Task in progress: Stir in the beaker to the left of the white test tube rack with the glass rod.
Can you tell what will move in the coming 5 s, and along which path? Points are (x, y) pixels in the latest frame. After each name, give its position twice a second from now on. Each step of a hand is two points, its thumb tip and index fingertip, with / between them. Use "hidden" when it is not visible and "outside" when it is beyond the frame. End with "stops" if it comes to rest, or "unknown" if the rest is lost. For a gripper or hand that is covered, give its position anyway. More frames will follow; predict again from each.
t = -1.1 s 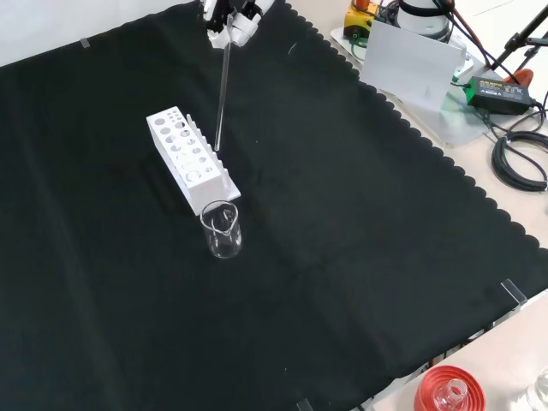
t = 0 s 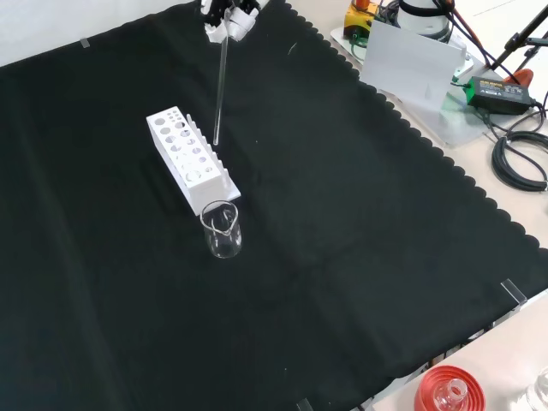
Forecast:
glass stirring rod: (222, 77) (228, 84) (240, 98) (242, 114) (238, 130) (229, 143) (220, 153) (220, 175) (224, 190) (222, 195) (207, 193)
five-fingered robot hand: (232, 33)/(220, 36) (239, 35)/(227, 40) (251, 52)/(238, 57) (252, 71)/(239, 77) (247, 88)/(234, 96) (236, 101)/(224, 110) (225, 113)/(213, 121) (223, 137)/(211, 145) (227, 152)/(215, 160) (225, 157)/(213, 166) (208, 154)/(196, 163)

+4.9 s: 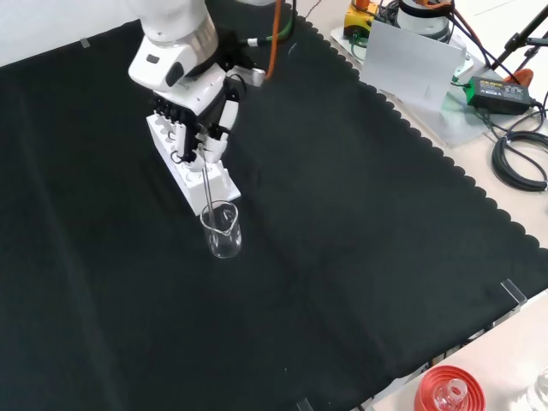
glass stirring rod: (208, 194) (208, 188) (224, 187) (223, 194) (204, 196) (208, 189) (223, 187) (228, 193) (219, 193) (211, 188) (223, 184)
five-fingered robot hand: (210, 156)/(198, 165) (208, 149)/(196, 157) (226, 151)/(214, 159) (225, 158)/(213, 166) (203, 158)/(191, 167) (207, 151)/(195, 160) (226, 150)/(214, 159) (232, 156)/(220, 165) (221, 156)/(209, 165) (212, 147)/(200, 157) (226, 145)/(214, 154)

